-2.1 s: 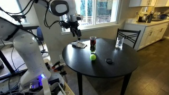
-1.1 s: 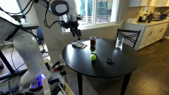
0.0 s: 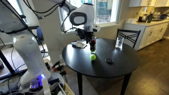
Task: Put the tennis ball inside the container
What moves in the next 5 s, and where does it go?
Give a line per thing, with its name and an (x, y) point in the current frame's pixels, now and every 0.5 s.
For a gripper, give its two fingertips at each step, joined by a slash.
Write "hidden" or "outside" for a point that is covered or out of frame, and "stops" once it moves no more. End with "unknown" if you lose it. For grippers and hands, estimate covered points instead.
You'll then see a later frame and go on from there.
yellow-green tennis ball: (93, 57) (93, 57) (93, 57) (93, 57) (93, 58) (96, 59) (97, 59) (97, 59) (97, 59) (98, 58) (101, 47)
gripper: (91, 49)/(87, 44) (95, 53)/(92, 49) (96, 53)/(92, 50) (94, 56)/(91, 52) (95, 59)/(91, 56) (98, 61)/(94, 58) (100, 60)/(96, 57) (100, 60)/(96, 57) (100, 61)/(96, 59) (100, 60)/(97, 58) (103, 47)/(100, 46)

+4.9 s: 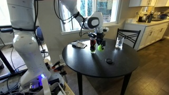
yellow-green tennis ball: (101, 48) (101, 37) (100, 32) (95, 29) (92, 32) (91, 35) (92, 36) (93, 36) (93, 35) (92, 36) (91, 36)
gripper: (103, 50)/(100, 48) (104, 39)/(101, 37) (103, 33)/(100, 31) (97, 30)/(94, 28) (94, 33)/(91, 31) (92, 37)/(90, 34) (94, 38)/(92, 35) (96, 37)/(93, 35) (95, 37)/(92, 35) (93, 37)/(91, 35) (93, 37)/(91, 35)

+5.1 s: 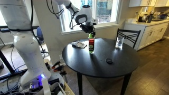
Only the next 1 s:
yellow-green tennis ball: (91, 36) (91, 37) (92, 42)

